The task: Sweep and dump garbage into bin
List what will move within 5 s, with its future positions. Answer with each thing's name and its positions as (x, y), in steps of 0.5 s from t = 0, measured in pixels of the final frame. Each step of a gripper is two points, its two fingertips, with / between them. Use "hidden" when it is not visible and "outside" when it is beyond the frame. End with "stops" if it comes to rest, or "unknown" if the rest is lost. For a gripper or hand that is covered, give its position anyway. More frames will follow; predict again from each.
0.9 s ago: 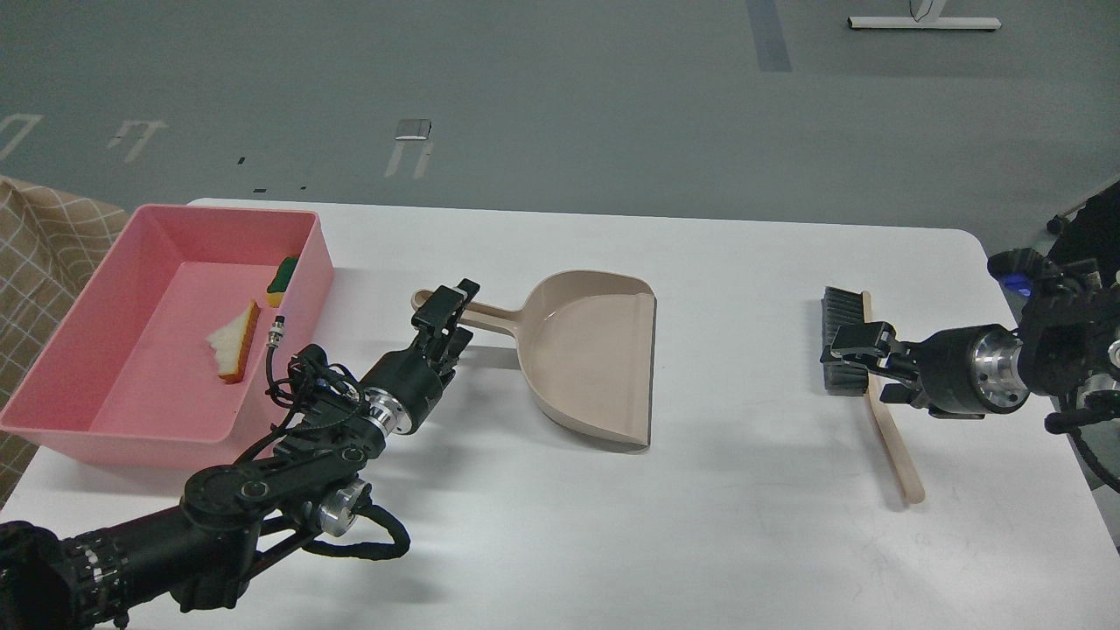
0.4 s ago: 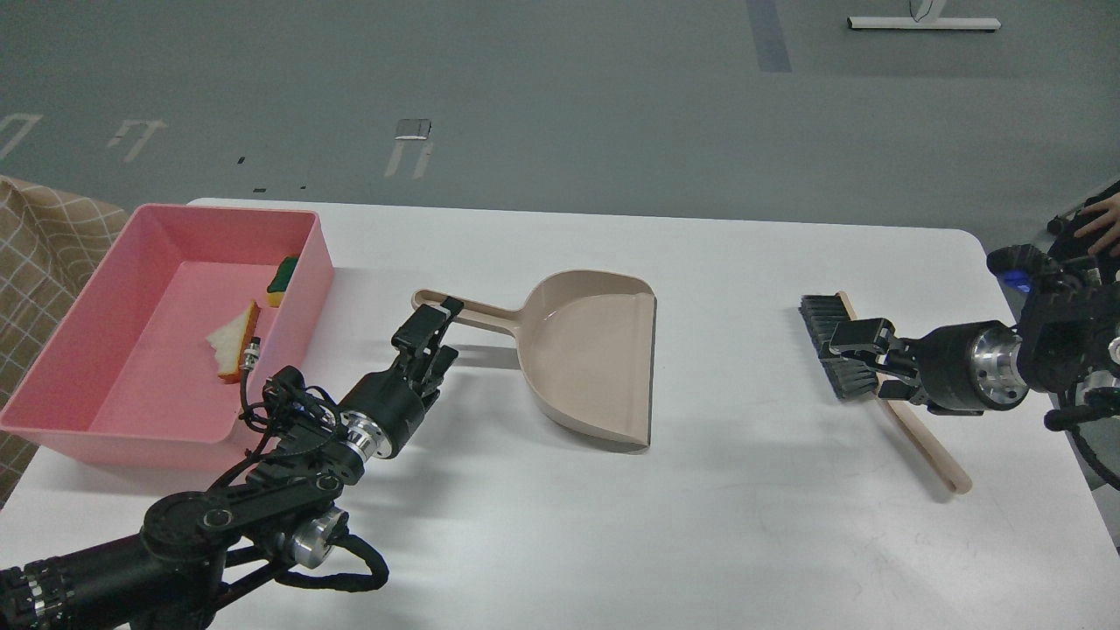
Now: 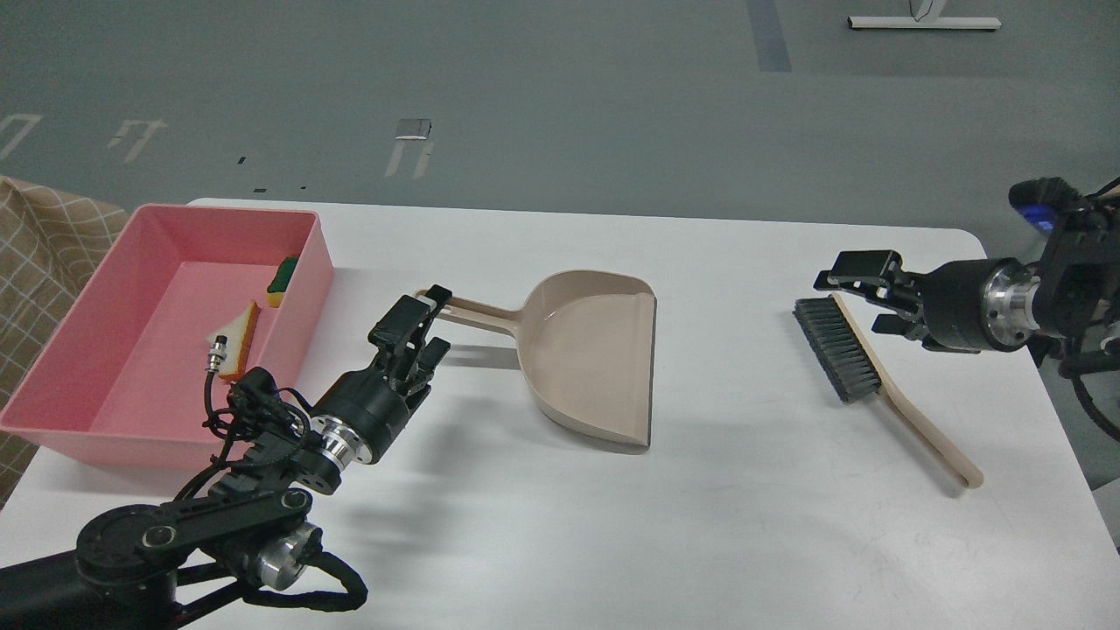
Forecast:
robot's left gripper: (447, 292)/(447, 341) (450, 156)/(459, 214) outside/(449, 40) outside outside outside/(517, 4) outside/(523, 14) outside/(522, 28) outside/(522, 32) outside/(521, 39) outside/(520, 41)
robot's right gripper: (819, 288)/(872, 330) (845, 76)/(867, 150) outside/(825, 12) outside outside outside/(771, 50) outside/(749, 74) (833, 38)/(758, 117) (838, 37)/(762, 116) (844, 35)/(767, 112) (846, 27)/(767, 105)

